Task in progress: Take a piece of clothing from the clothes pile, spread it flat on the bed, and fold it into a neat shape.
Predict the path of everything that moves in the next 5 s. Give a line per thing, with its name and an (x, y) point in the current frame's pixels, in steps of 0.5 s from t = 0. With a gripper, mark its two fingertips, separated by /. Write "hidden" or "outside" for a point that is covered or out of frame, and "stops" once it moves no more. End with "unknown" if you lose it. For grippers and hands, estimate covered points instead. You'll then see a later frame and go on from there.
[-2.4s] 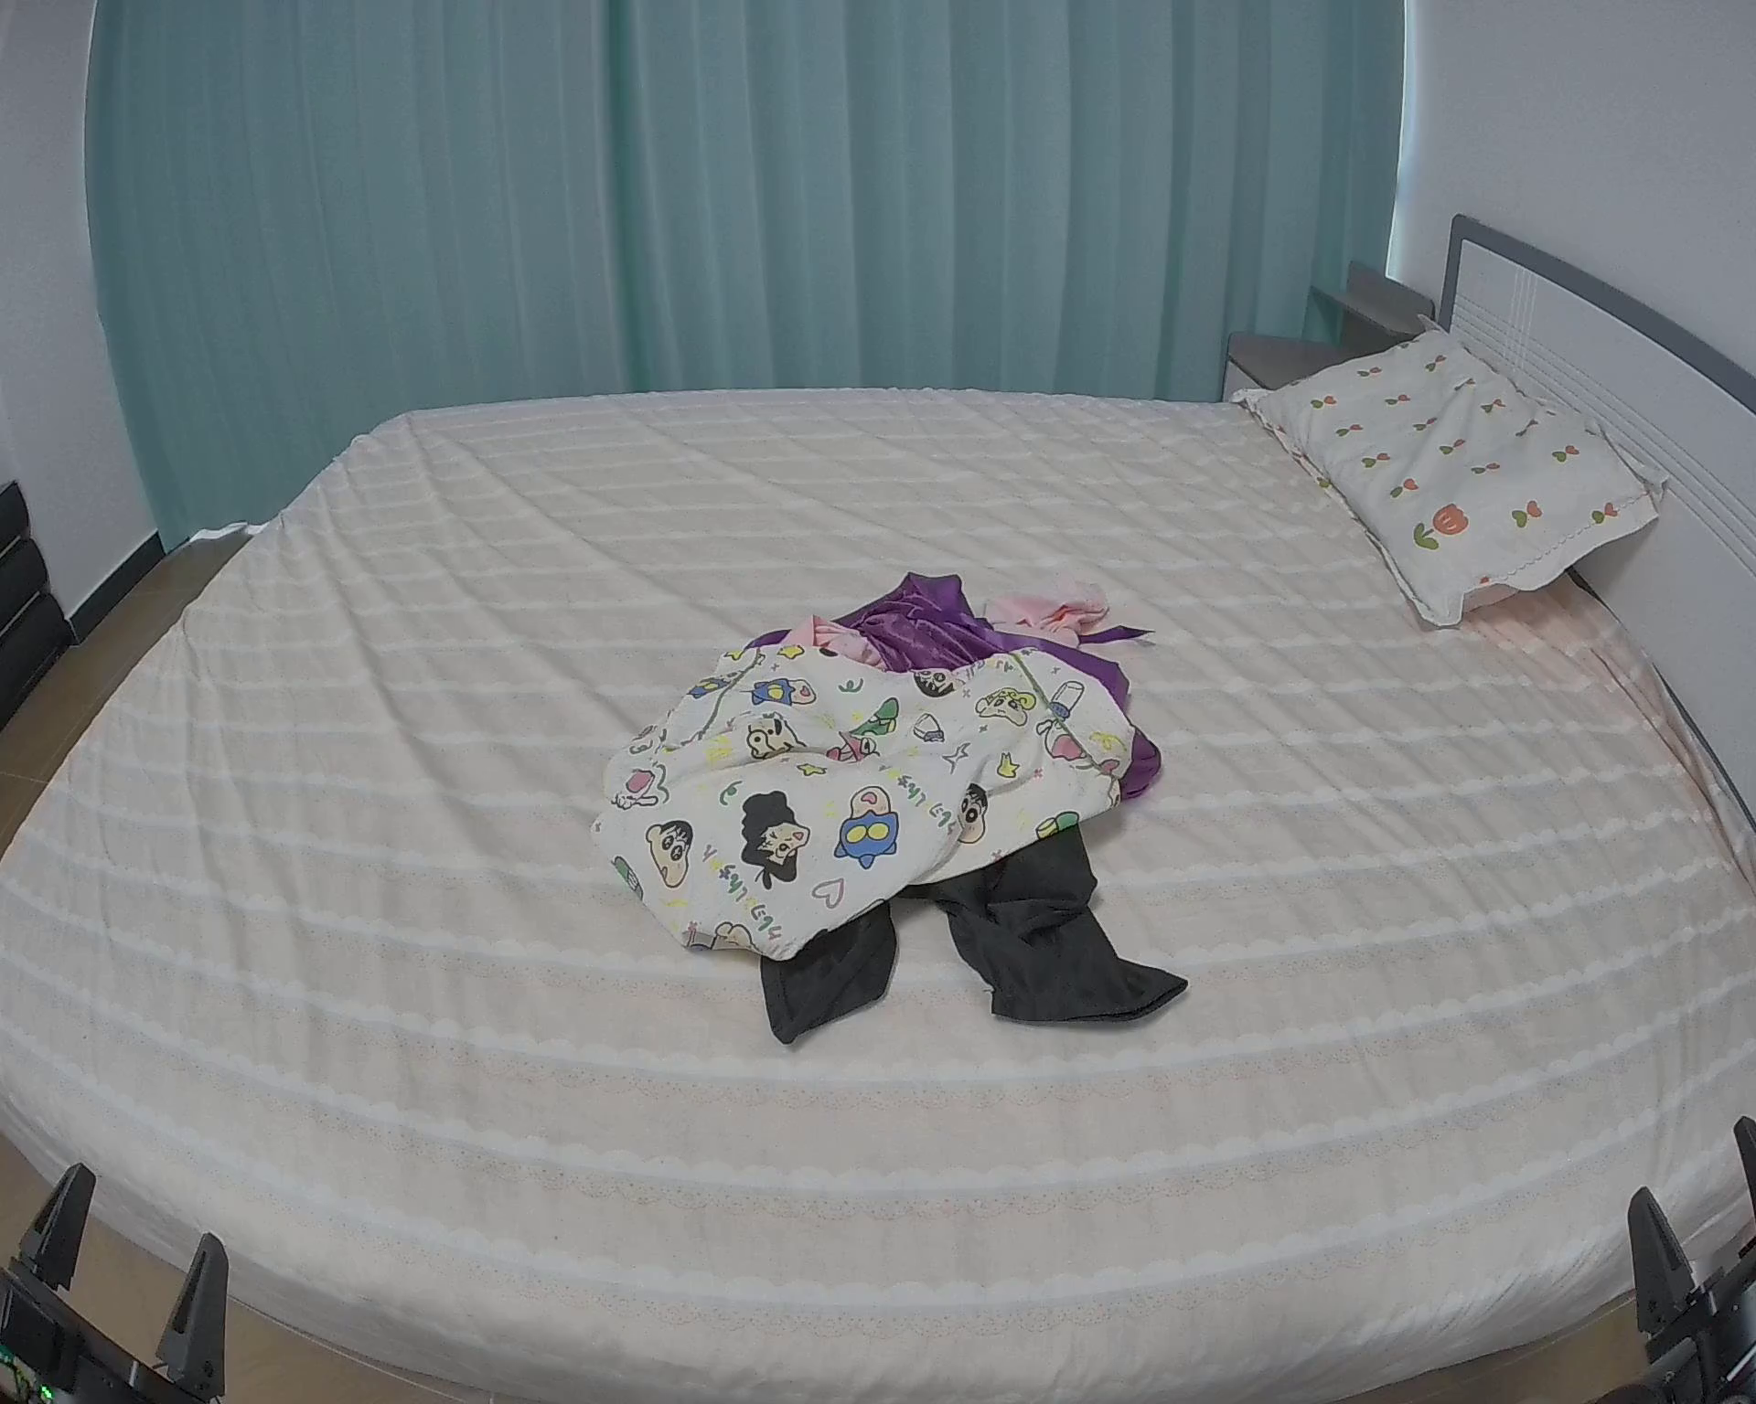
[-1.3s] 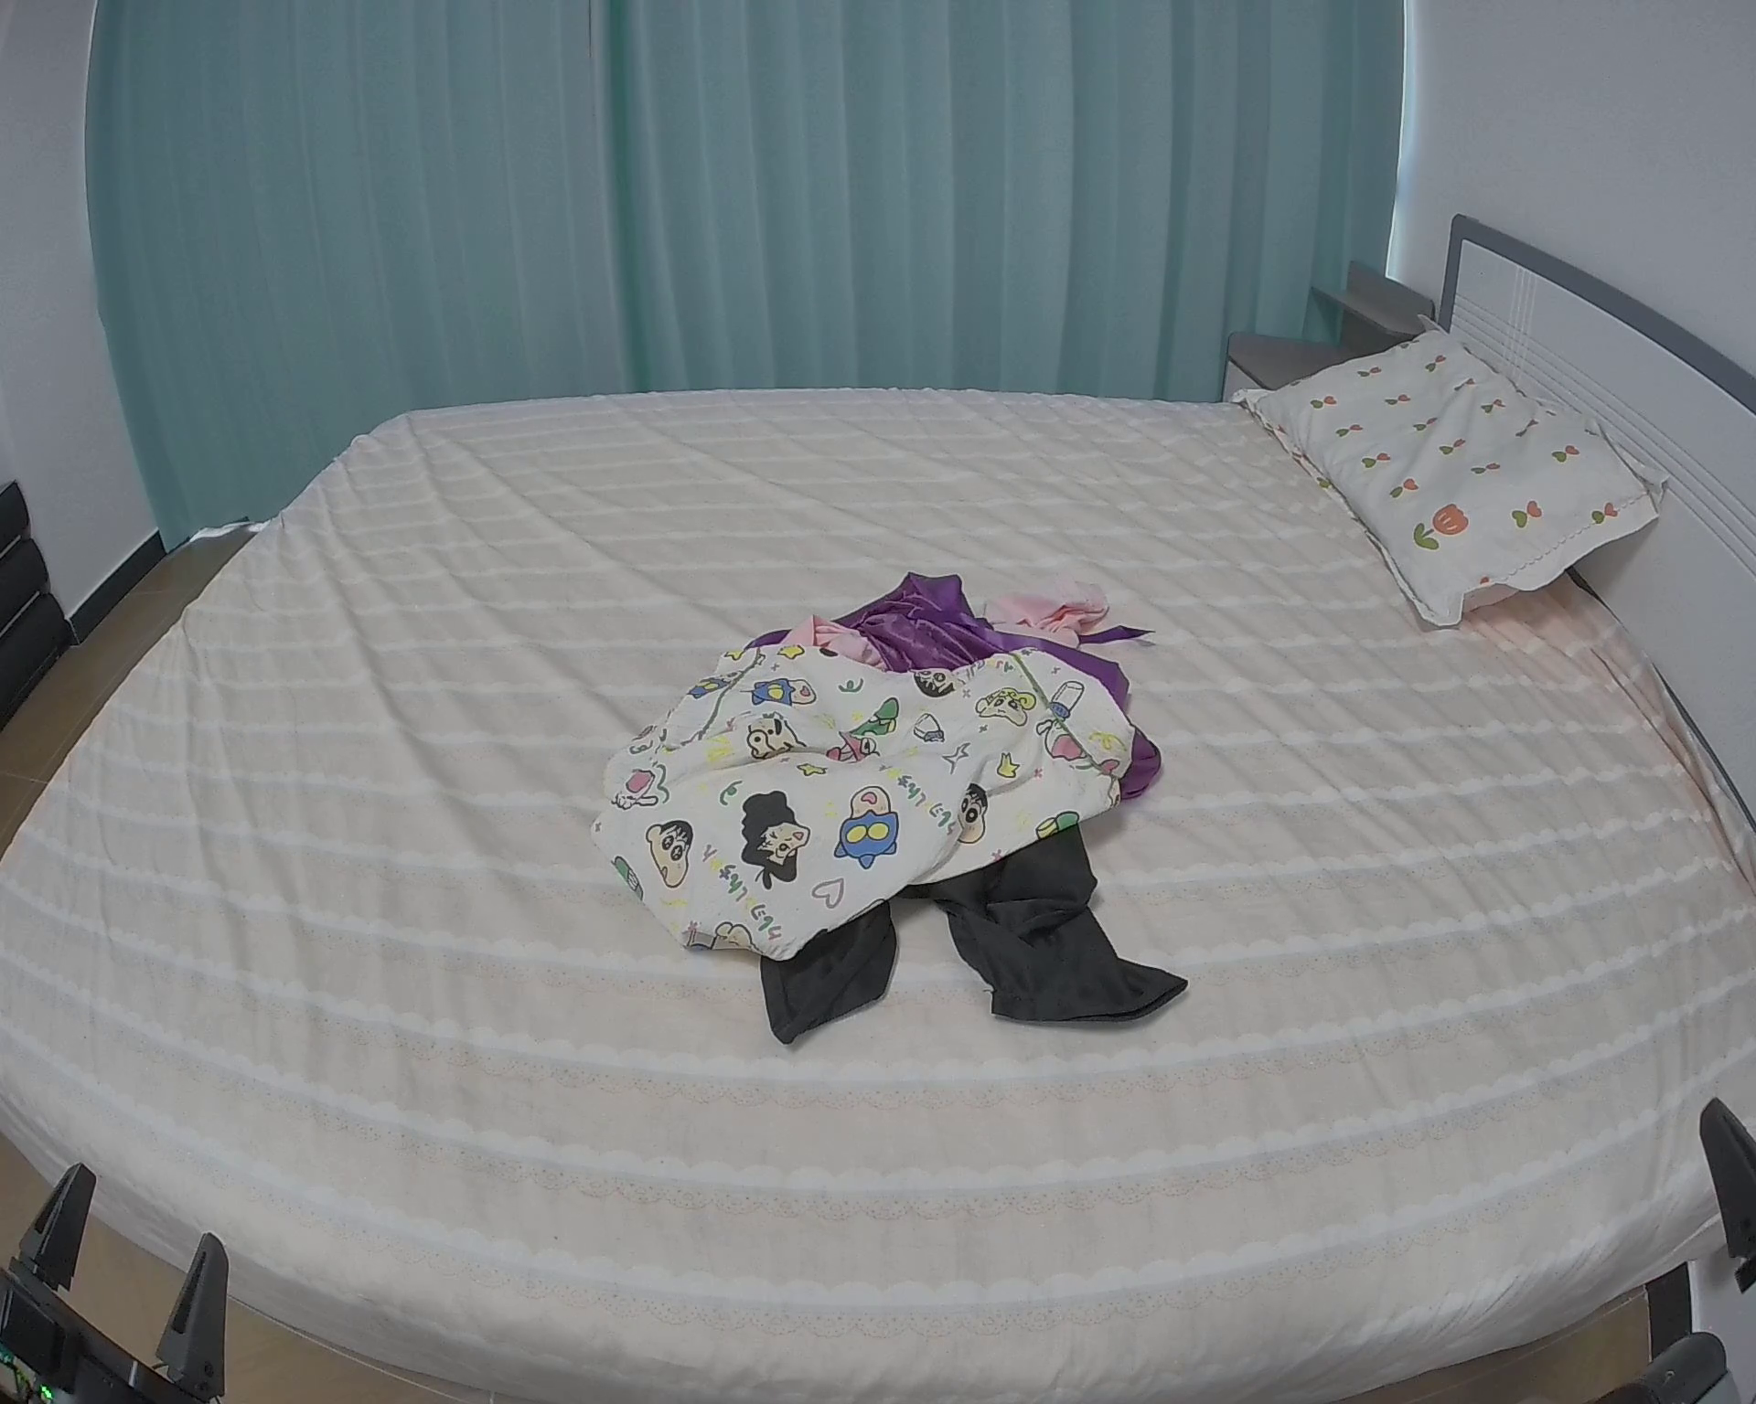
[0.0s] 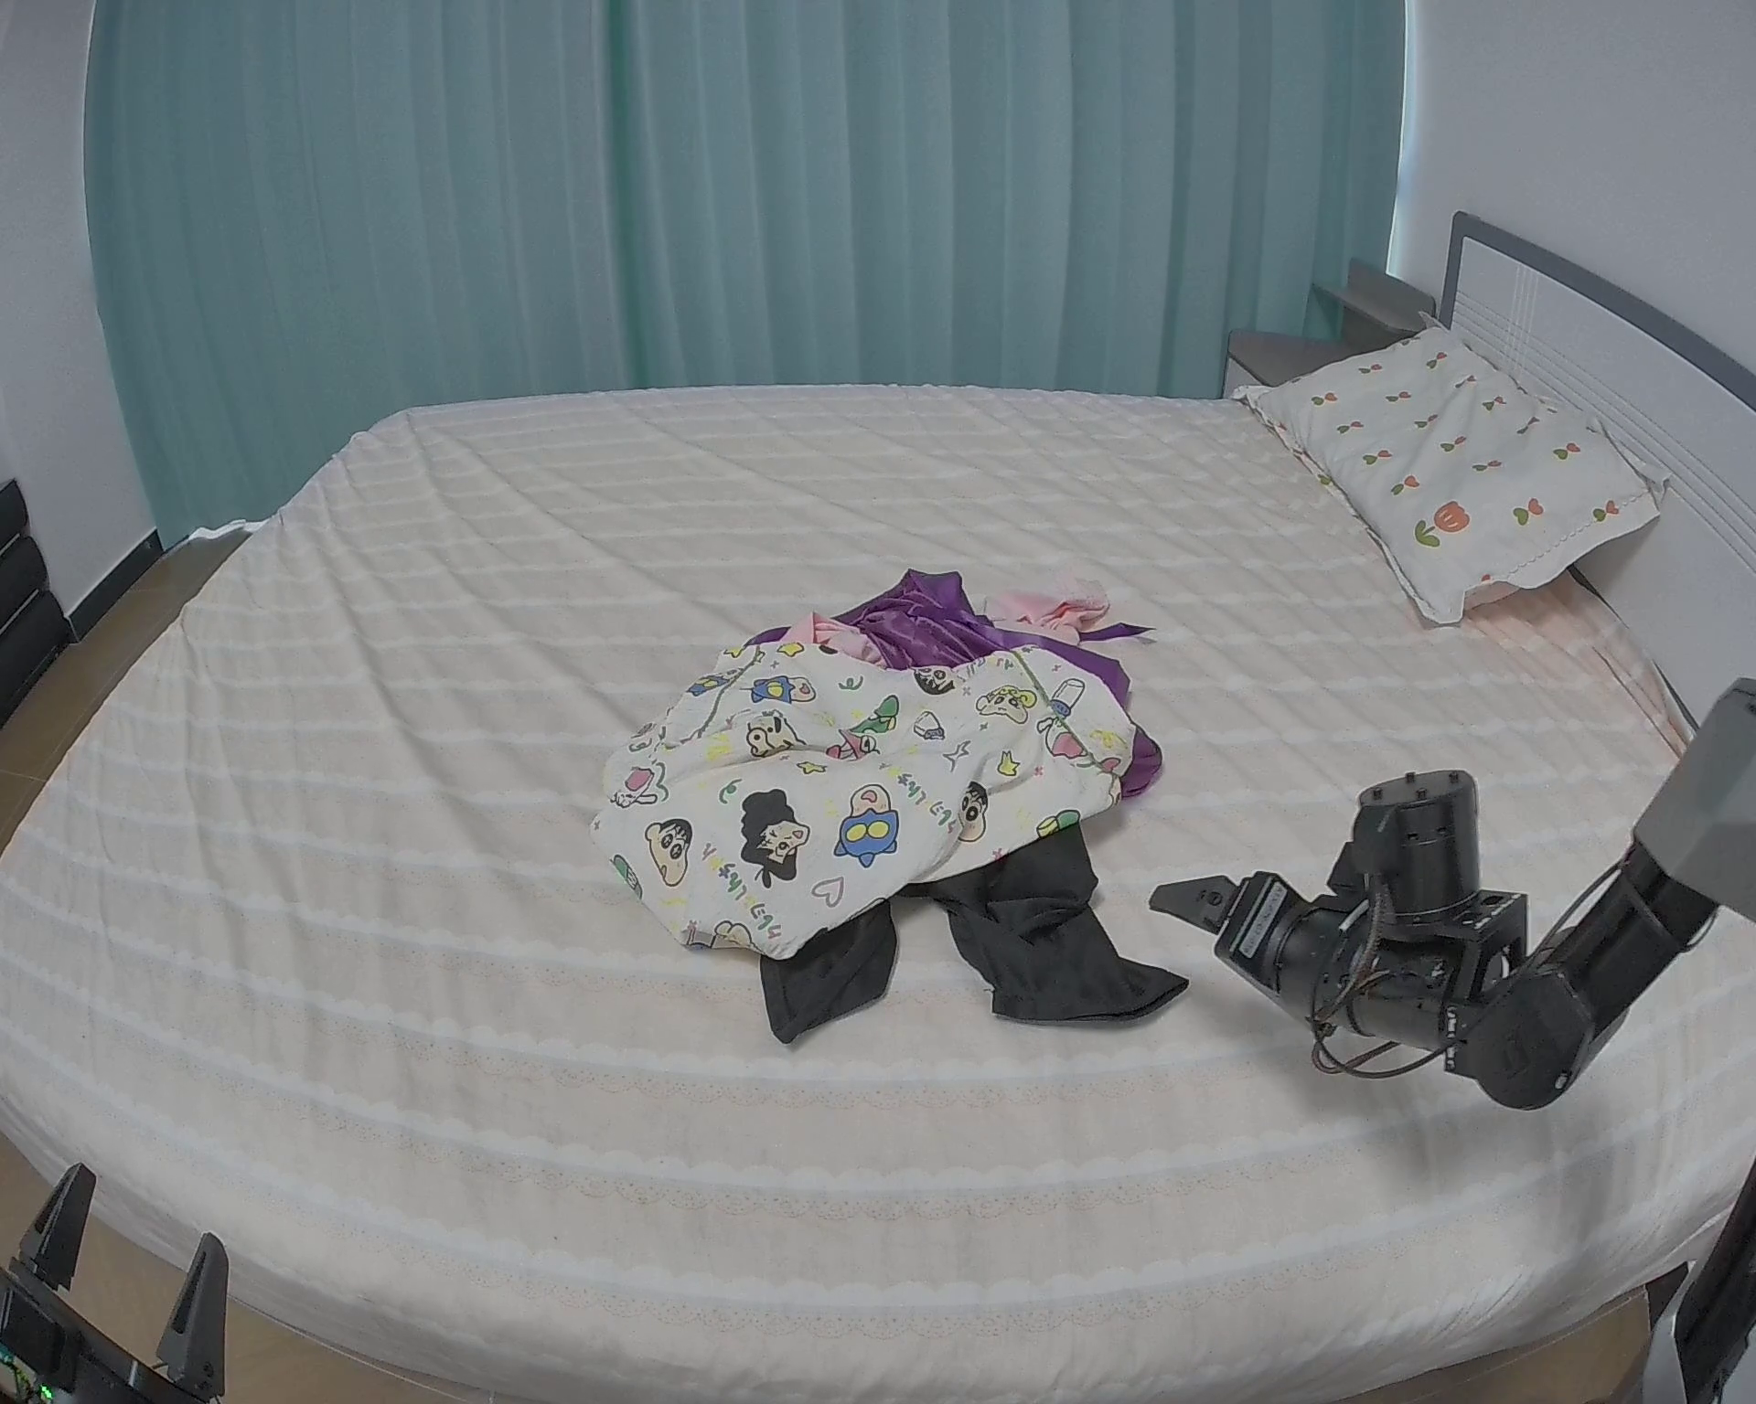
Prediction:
robot's left gripper: (88, 1170)/(212, 1239) (88, 1170)/(212, 1239) (88, 1170)/(212, 1239) (87, 1170)/(212, 1239) (86, 1166)/(215, 1242) (8, 1065)/(115, 1131) (130, 1018)/(252, 1075) (295, 998)/(427, 1038) (446, 1000)/(575, 985) (537, 978)/(660, 945) (692, 990)/(819, 959)
robot's right gripper: (1161, 897)/(1250, 969) (1075, 941)/(1173, 1002) (1088, 987)/(1094, 991) (1110, 975)/(1114, 979) (1112, 977)/(1116, 982) (1112, 968)/(1116, 973) stops

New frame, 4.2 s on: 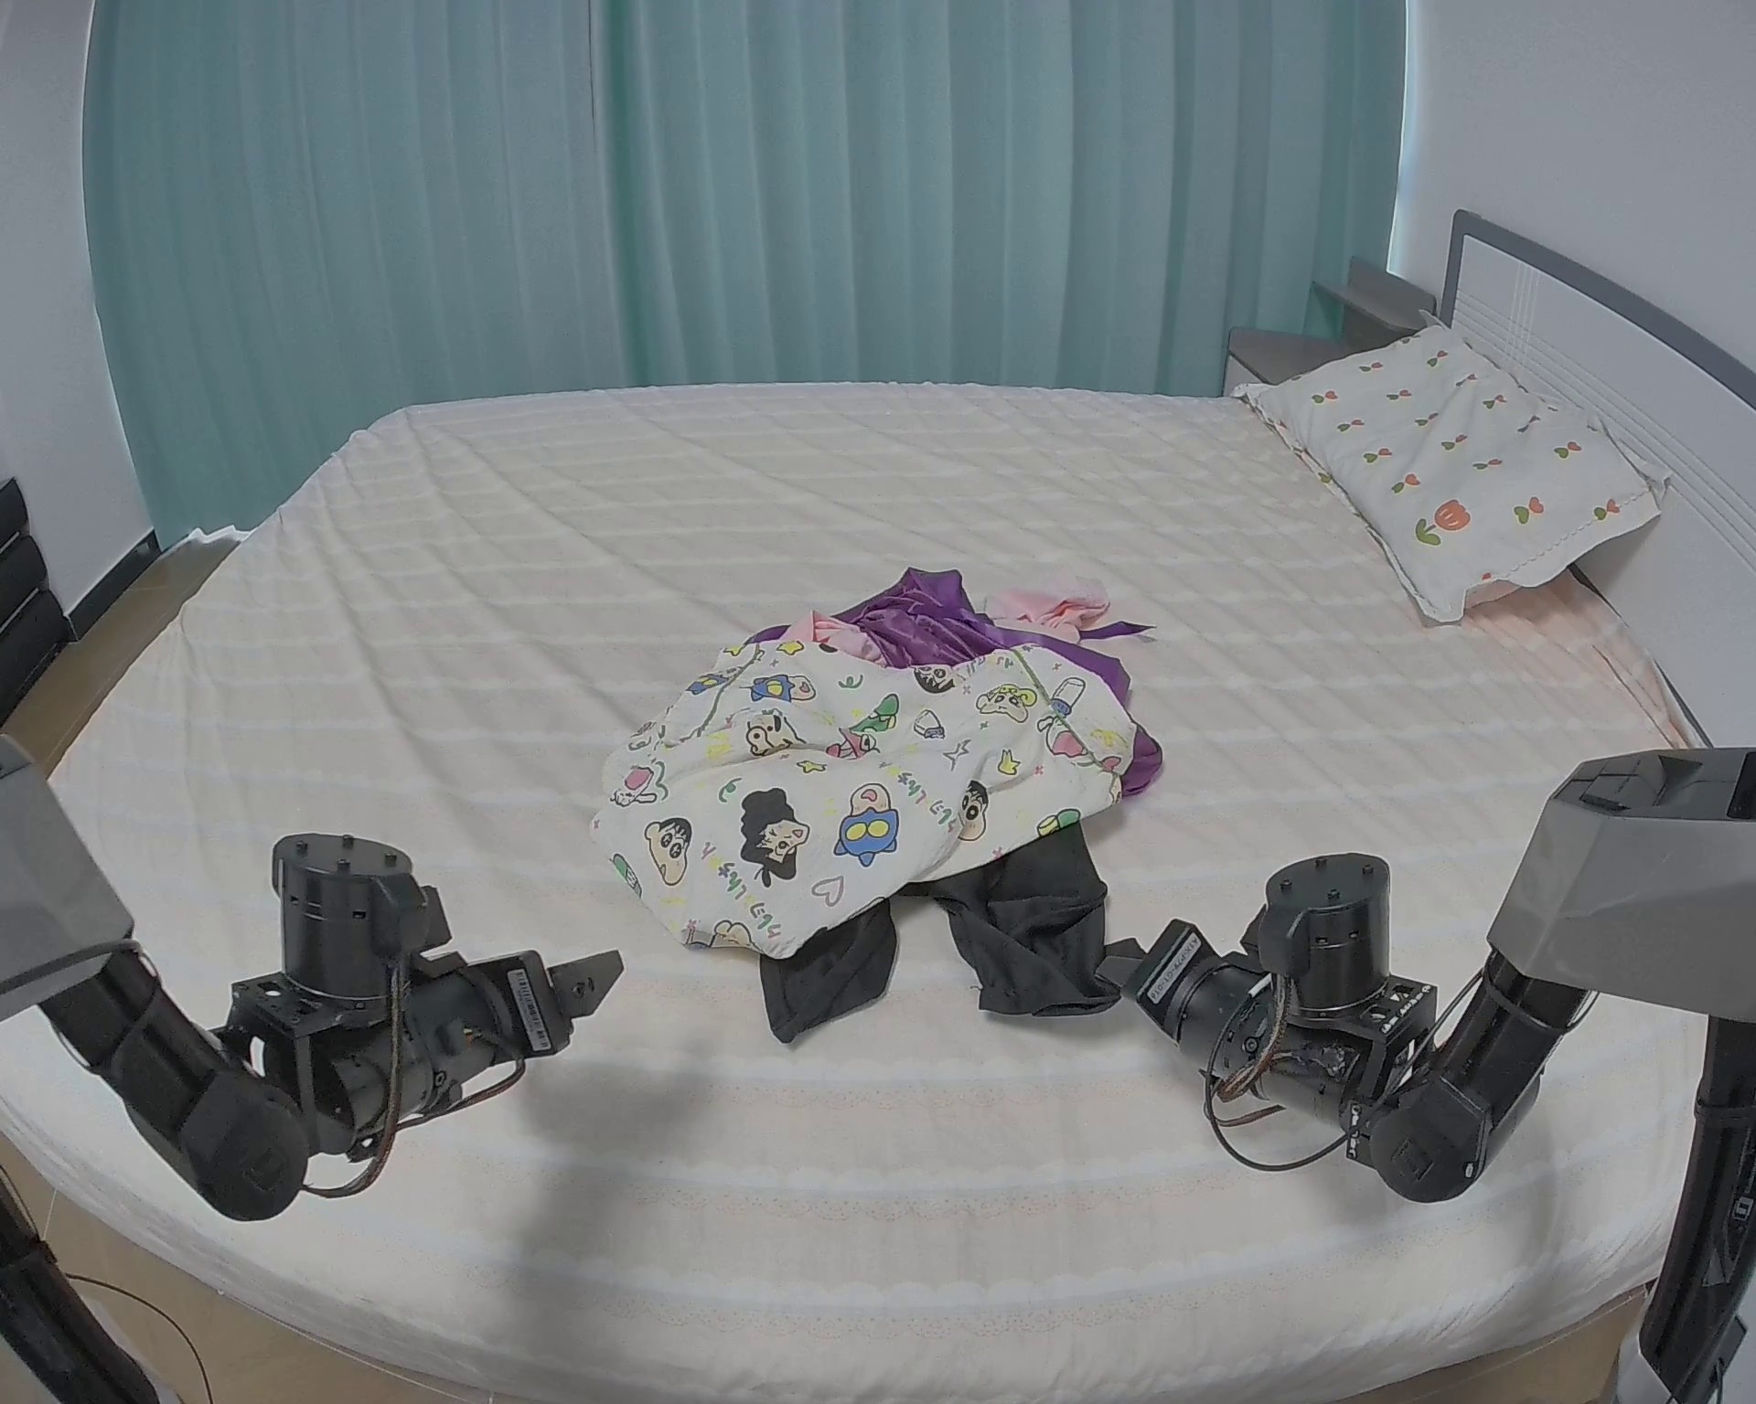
black t-shirt: (960, 910) (960, 910) (960, 910) (960, 910) (963, 904) (962, 868) (931, 809) (894, 825) (899, 933) (934, 942) (963, 925)
robot's left gripper: (486, 986)/(614, 962) (590, 974)/(711, 936) (720, 993)/(848, 965) (754, 988)/(881, 961) (805, 976)/(812, 974) (772, 875)/(779, 872) (630, 550)/(637, 544) (462, 447)/(469, 439) (550, 680)/(555, 673) (617, 830)/(623, 825) (626, 839)/(632, 834)
robot's right gripper: (1107, 965)/(1112, 970) (1108, 964)/(1112, 969) (1107, 963)/(1111, 968) (1107, 964)/(1111, 968) (1103, 963)/(1107, 968) (1127, 885)/(1130, 890) (1295, 509)/(1298, 517) (1410, 339)/(1411, 348) (1294, 636)/(1296, 643) (1284, 731)/(1286, 737) (1298, 715)/(1300, 721)

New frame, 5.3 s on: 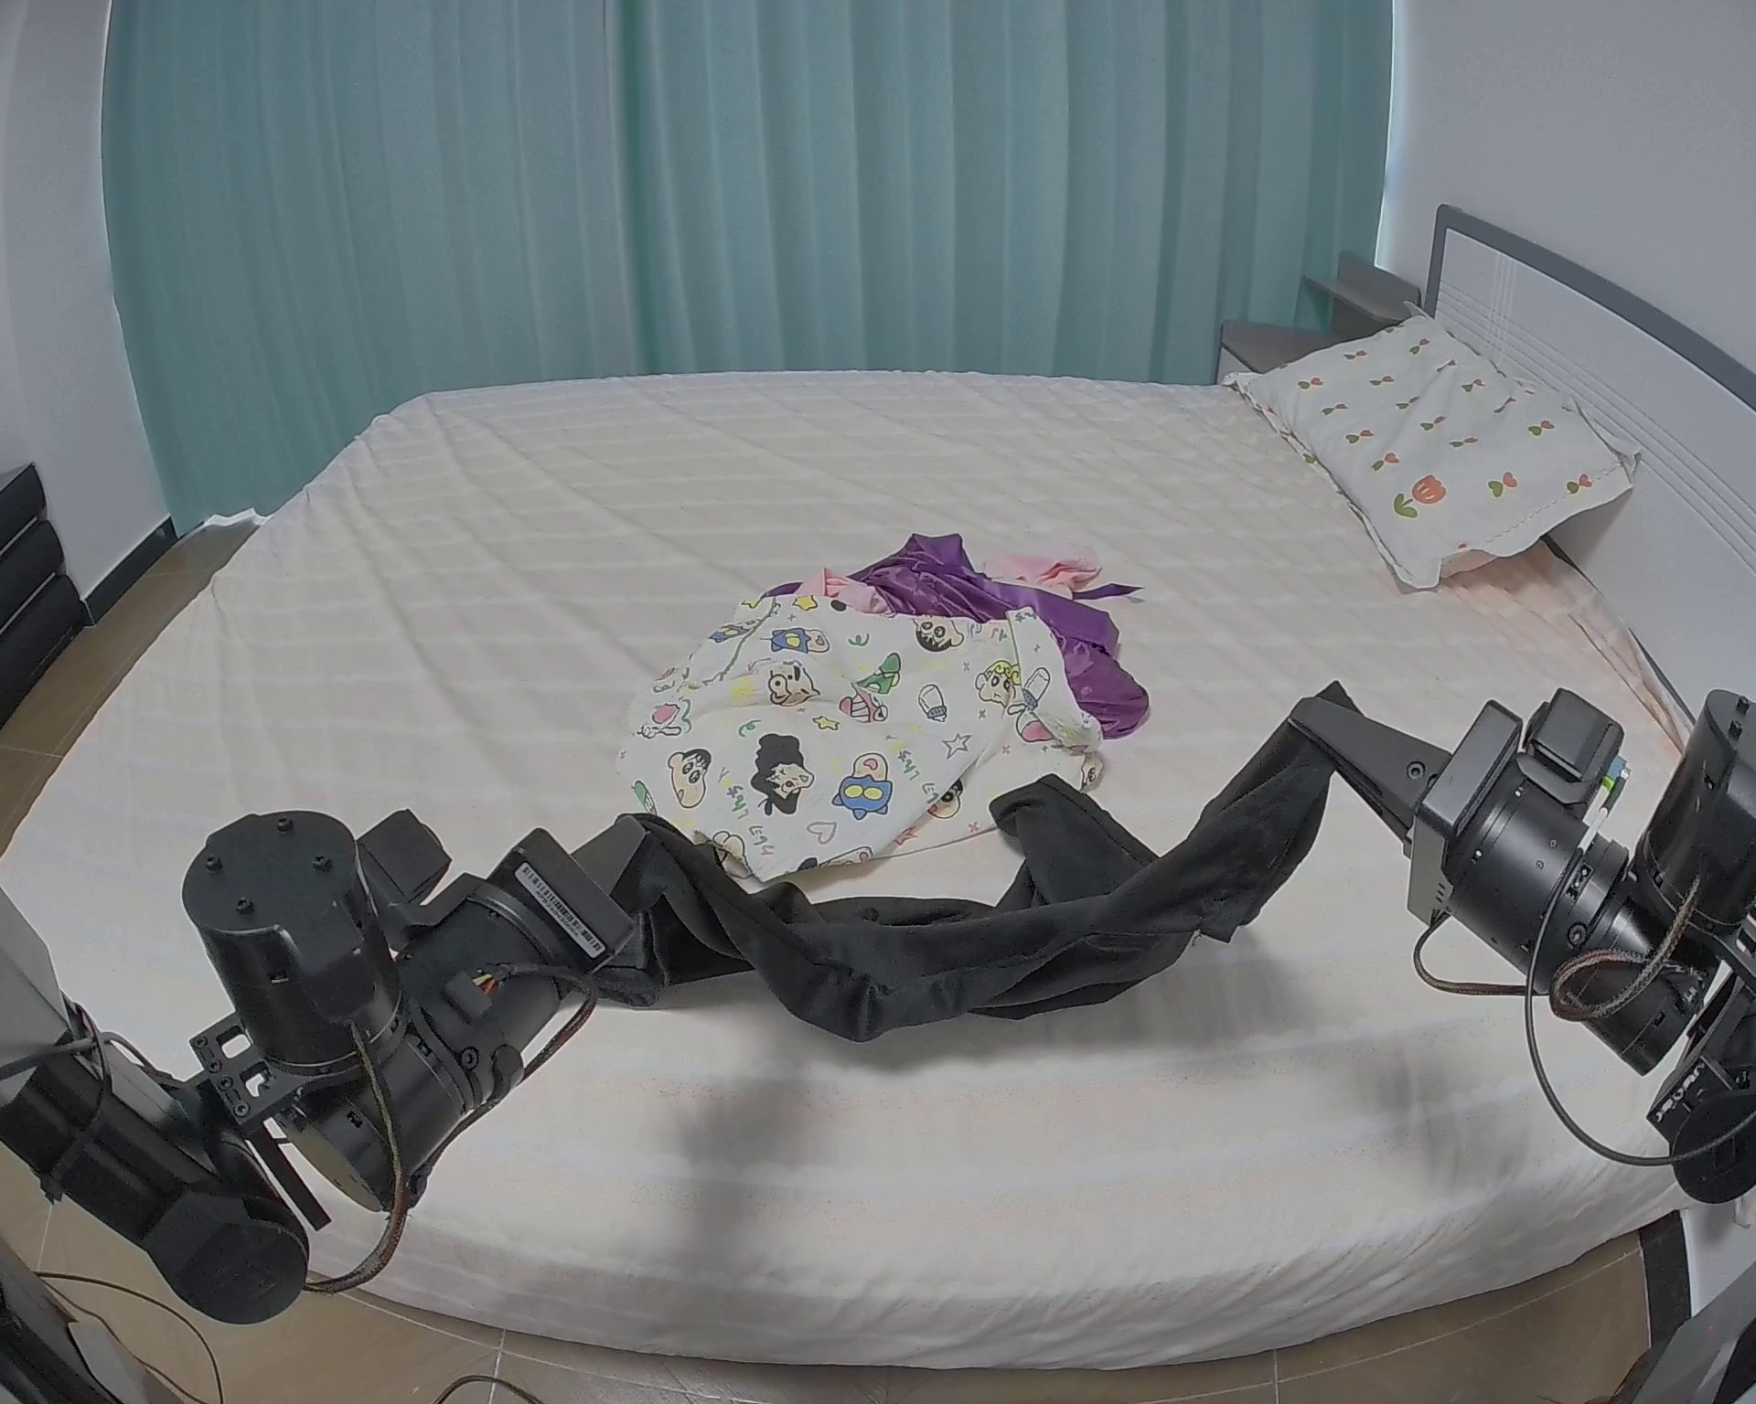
black t-shirt: (966, 913) (955, 908) (936, 894) (929, 896) (928, 890) (930, 876) (932, 881) (974, 852) (985, 772) (935, 782) (908, 875)
robot's left gripper: (630, 837)/(636, 831) (632, 827)/(638, 821) (619, 803)/(625, 797) (615, 799)/(621, 793) (616, 798)/(622, 792) (620, 785)/(626, 779) (580, 754)/(586, 748) (457, 646)/(462, 638) (334, 525)/(337, 515) (371, 534)/(375, 525) (444, 595)/(448, 587)
robot's right gripper: (1304, 708)/(1306, 715) (1322, 687)/(1323, 693) (1366, 648)/(1366, 654) (1386, 644)/(1387, 650) (1402, 639)/(1405, 646) (1384, 620)/(1388, 626) (1416, 681)/(1419, 687) (1638, 432)/(1636, 440) (1610, 61)/(1610, 71) (1373, 171)/(1377, 178) (1294, 321)/(1297, 327)

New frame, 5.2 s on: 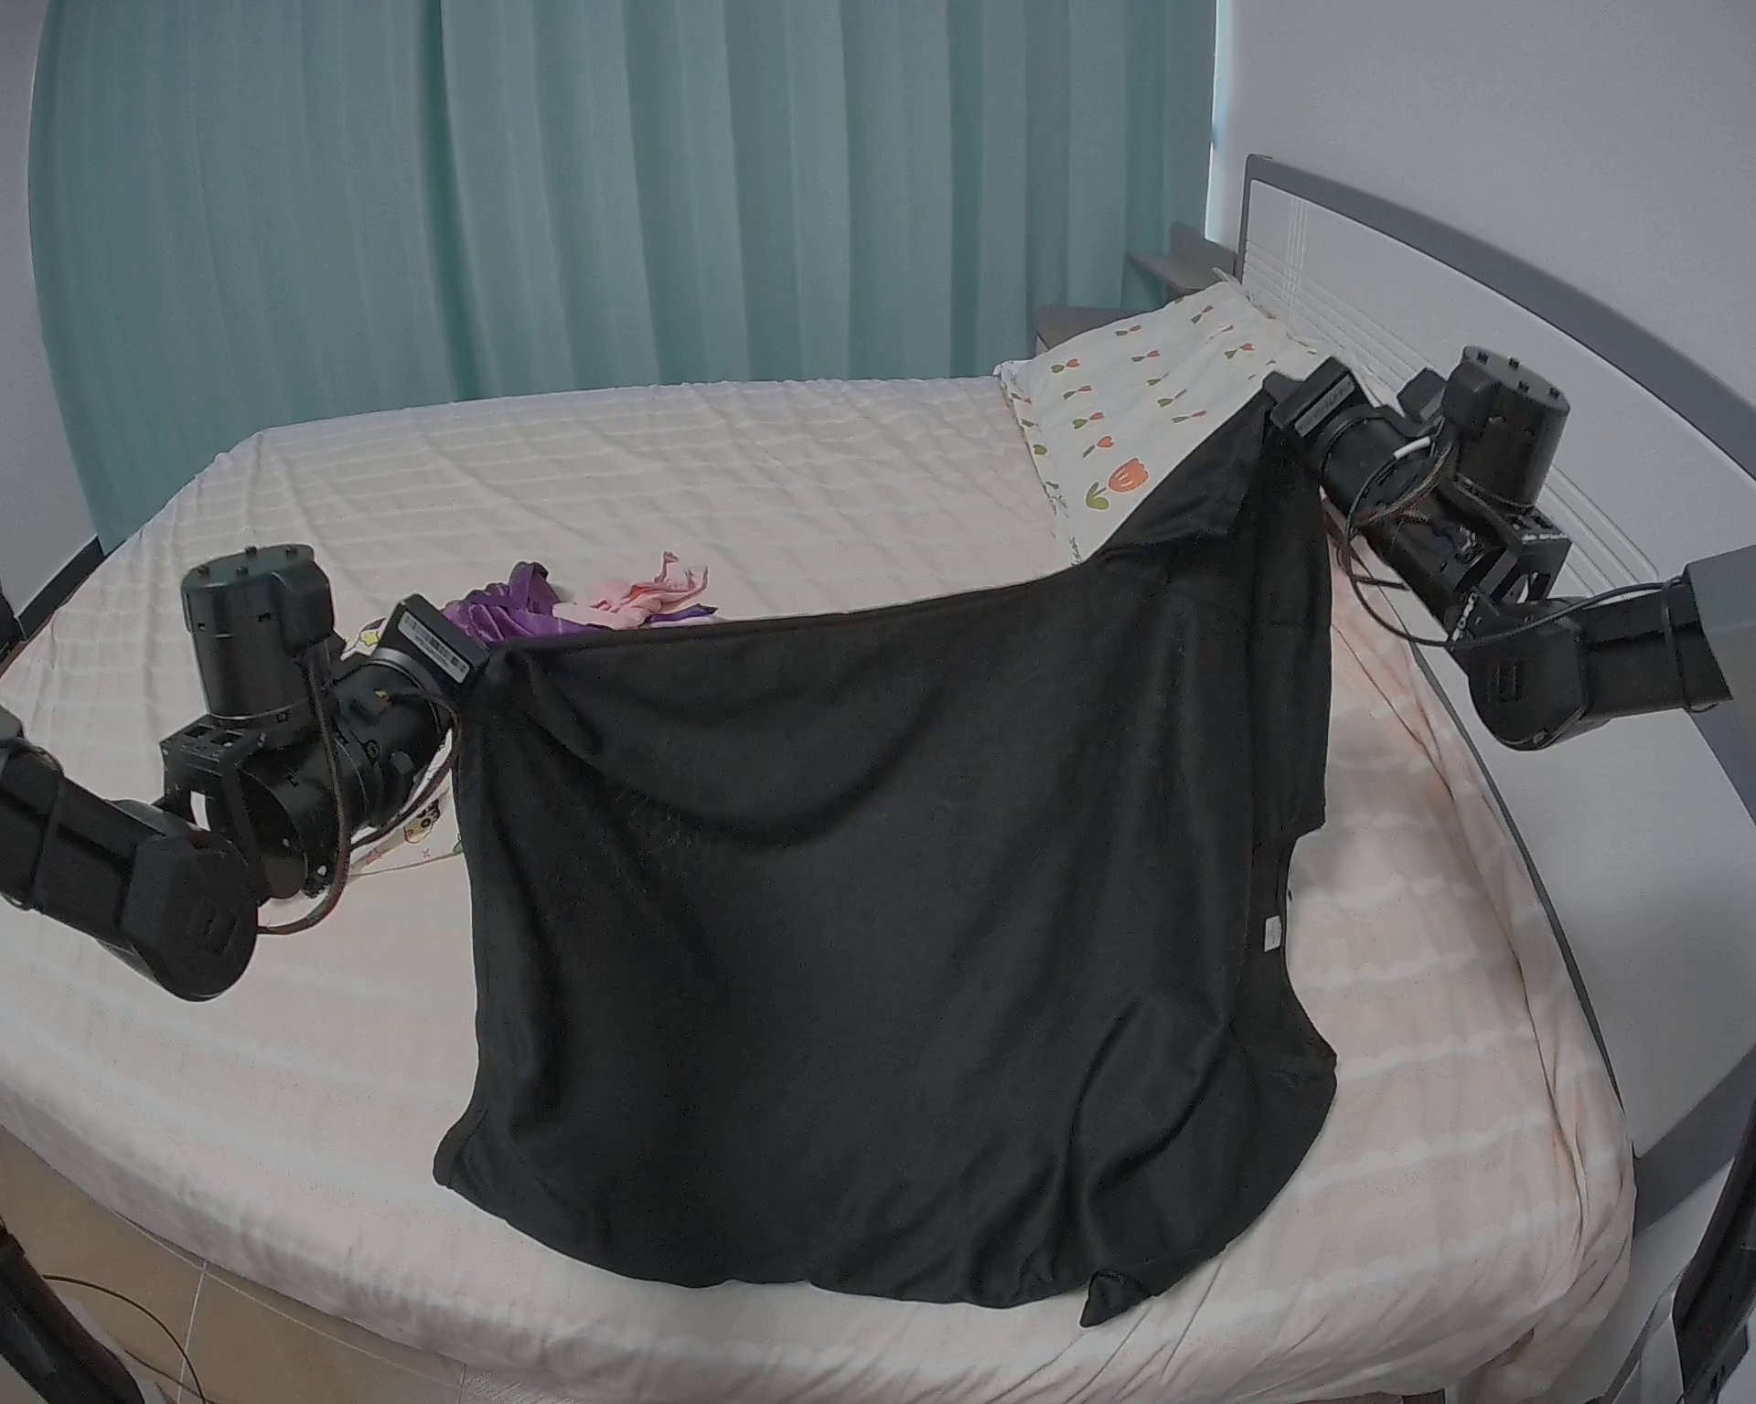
black t-shirt: (908, 916) (922, 1064) (914, 1072) (911, 1054) (909, 1035) (908, 1021) (966, 1016) (1007, 1019) stops
robot's left gripper: (475, 656)/(479, 649) (496, 804)/(563, 701) (485, 862)/(551, 764) (481, 928)/(547, 828) (499, 1007)/(554, 897) (522, 1004)/(566, 884) (516, 1006)/(559, 885) (500, 1004)/(540, 883) (503, 1010)/(544, 890) stops
robot's right gripper: (1274, 385)/(1278, 391) (1206, 558)/(1279, 635) (1254, 746)/(1333, 808) (1280, 844)/(1361, 912) (1272, 902)/(1343, 984) (1279, 918)/(1349, 998) (1277, 921)/(1346, 1001) (1326, 875)/(1388, 945) (1322, 896)/(1369, 961) (1368, 922)/(1370, 926) (1446, 884)/(1449, 888)

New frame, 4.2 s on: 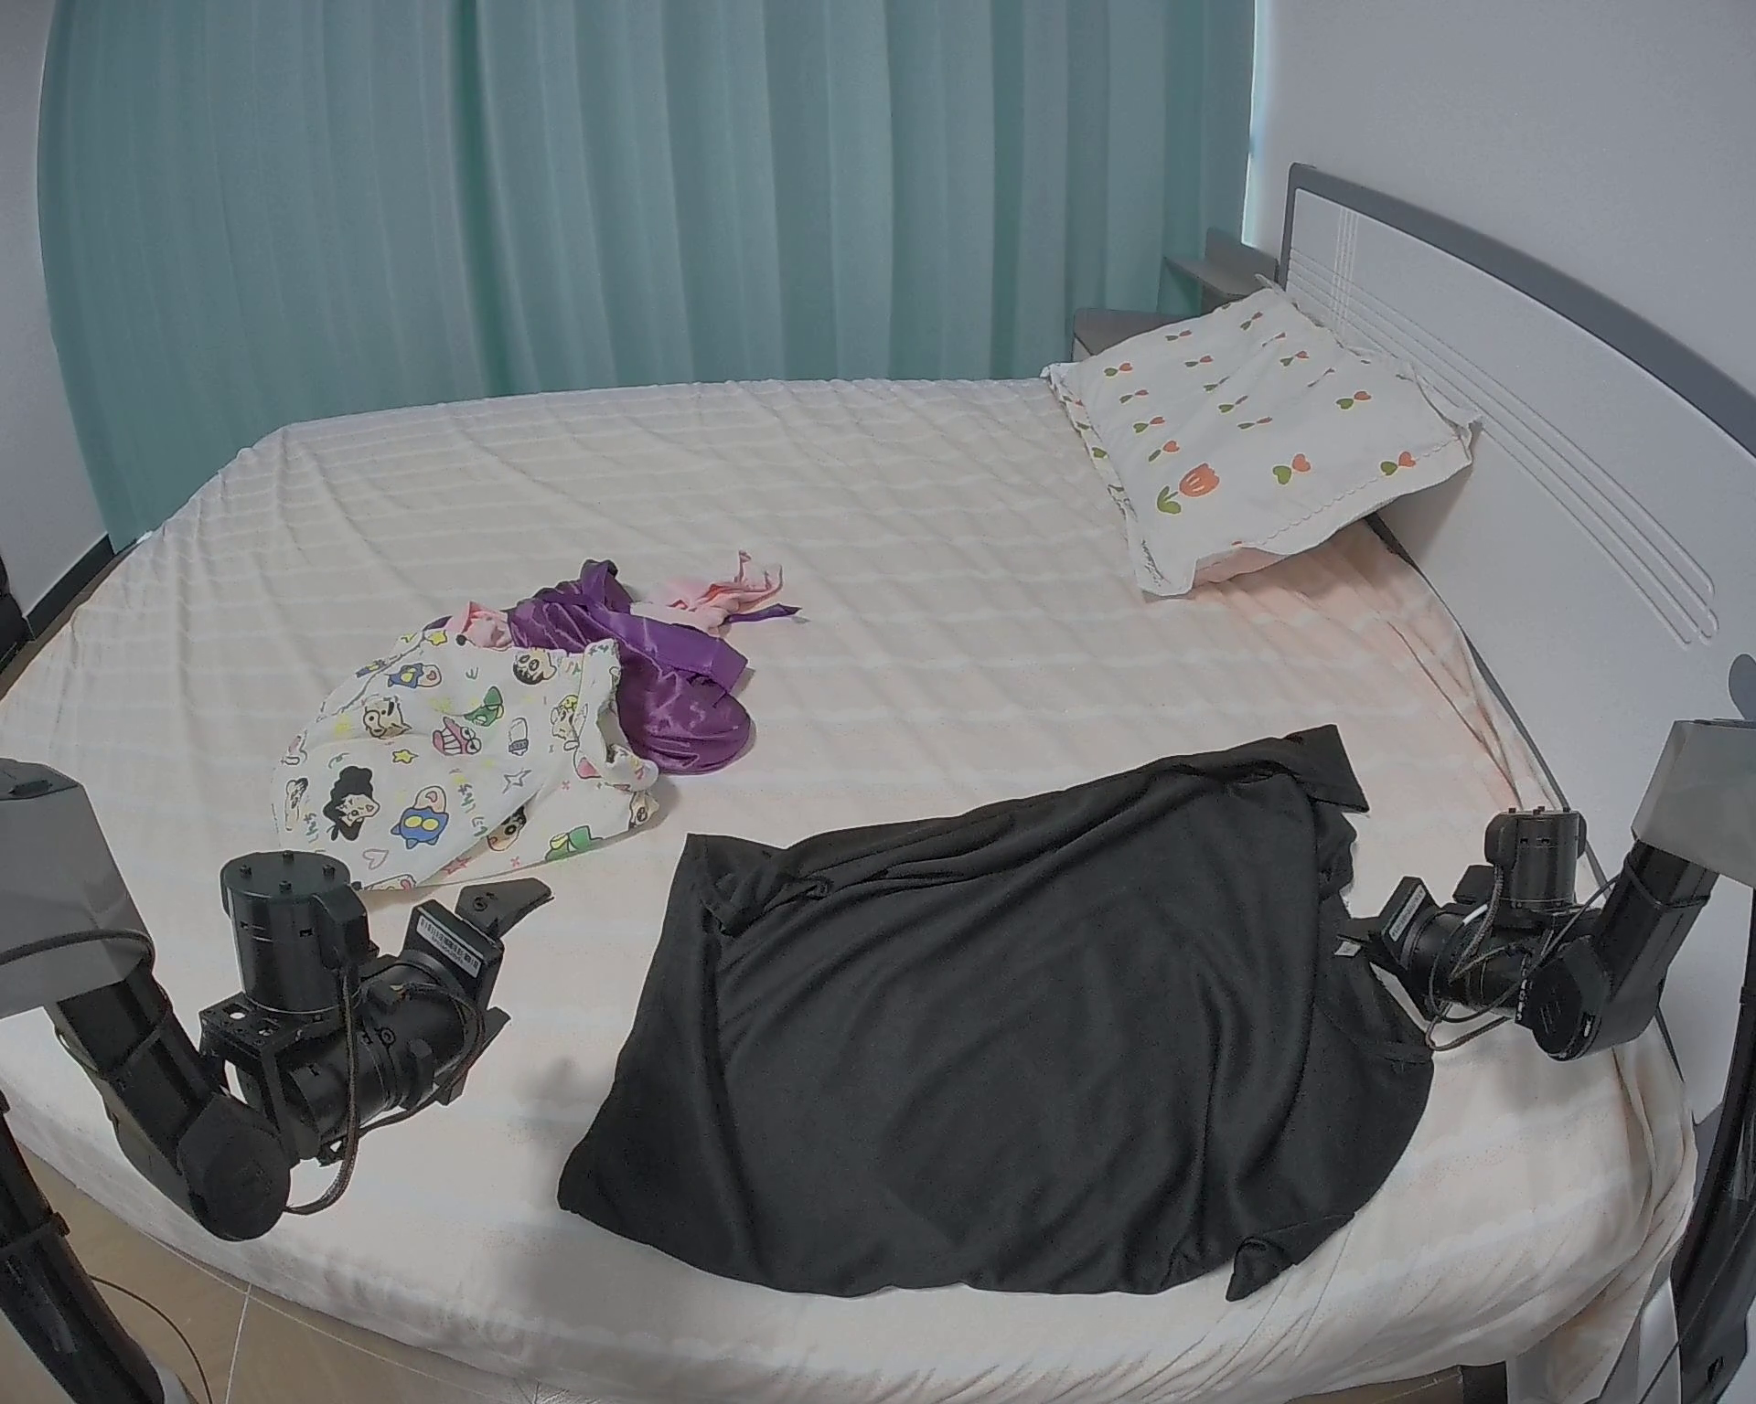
black t-shirt: (1013, 1028) (1013, 1026) (1013, 1023) (1013, 1020) (1001, 1023) (989, 1026) (980, 1035) (985, 1067) stops
robot's left gripper: (504, 1012)/(546, 893) (504, 1014)/(546, 894) (506, 1020)/(549, 902) (528, 1024)/(573, 907) (628, 963)/(683, 850) (662, 976)/(722, 865) (643, 966)/(706, 859) (659, 959)/(725, 857) (702, 983)/(776, 885) (685, 973)/(769, 877) (726, 981)/(819, 895)
robot's right gripper: (1346, 928)/(1355, 940) (1404, 899)/(1407, 903) (1460, 872)/(1463, 876) (1439, 818)/(1491, 893) (1417, 802)/(1469, 881) (1406, 801)/(1458, 881) (1394, 806)/(1448, 886) (1389, 809)/(1444, 888) (1387, 810)/(1442, 889) stops

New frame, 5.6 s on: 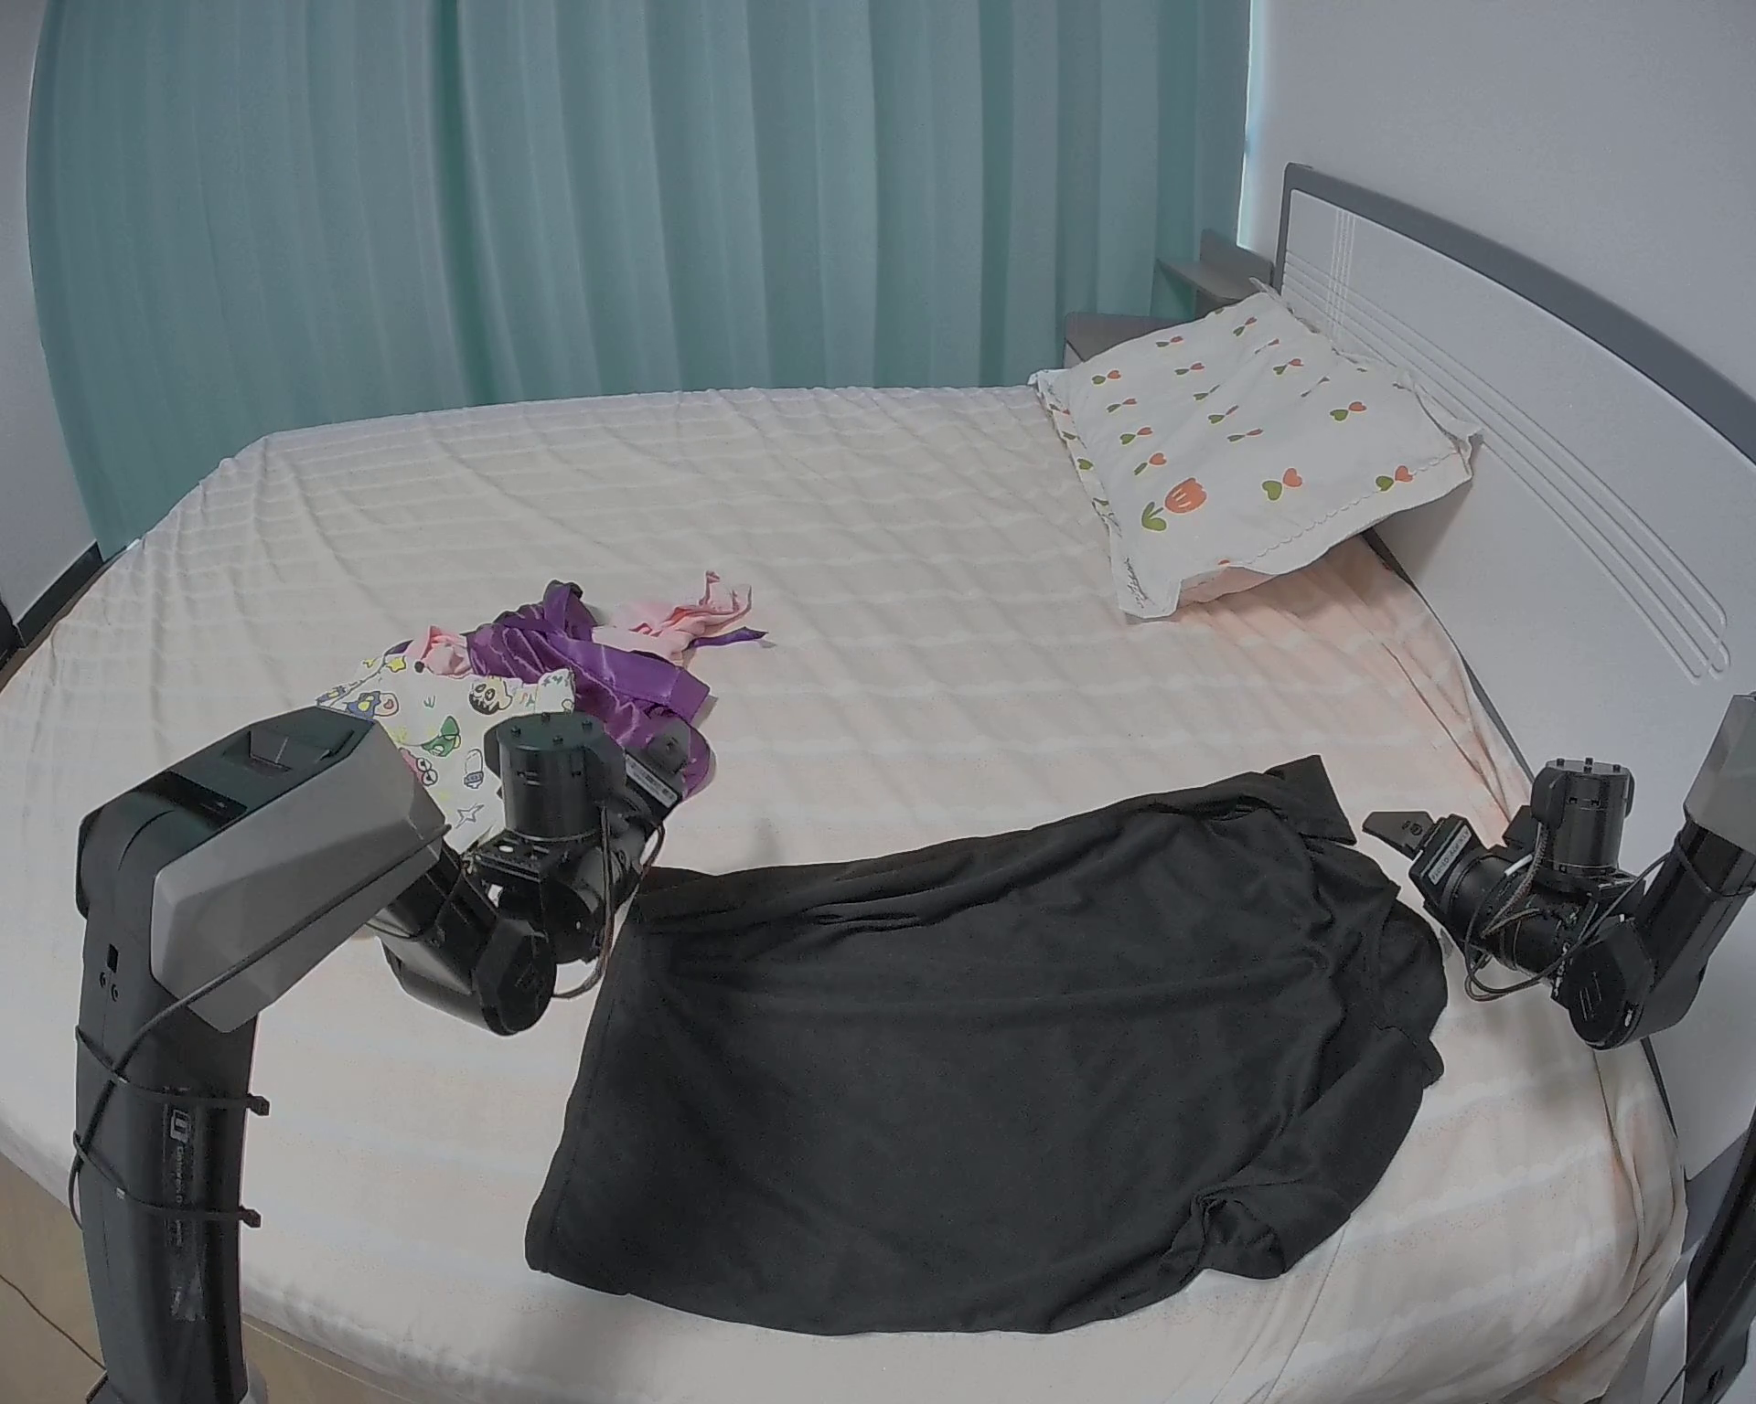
robot's left gripper: (603, 816)/(675, 728) (575, 822)/(644, 735) (627, 873)/(717, 786) (658, 923)/(752, 843) (650, 940)/(751, 859) (677, 960)/(779, 879) (691, 887)/(701, 877) (644, 763)/(648, 758) (599, 777)/(604, 771) (583, 785)/(587, 780) (573, 788)/(577, 783)
robot's right gripper: (1372, 822)/(1429, 900) (1371, 823)/(1428, 901) (1369, 823)/(1426, 901) (1367, 826)/(1425, 903) (1366, 827)/(1423, 904) (1363, 827)/(1421, 904) (1366, 813)/(1422, 892) (1309, 751)/(1361, 837) (1268, 763)/(1323, 847) (1261, 694)/(1309, 779) (1298, 642)/(1329, 730)

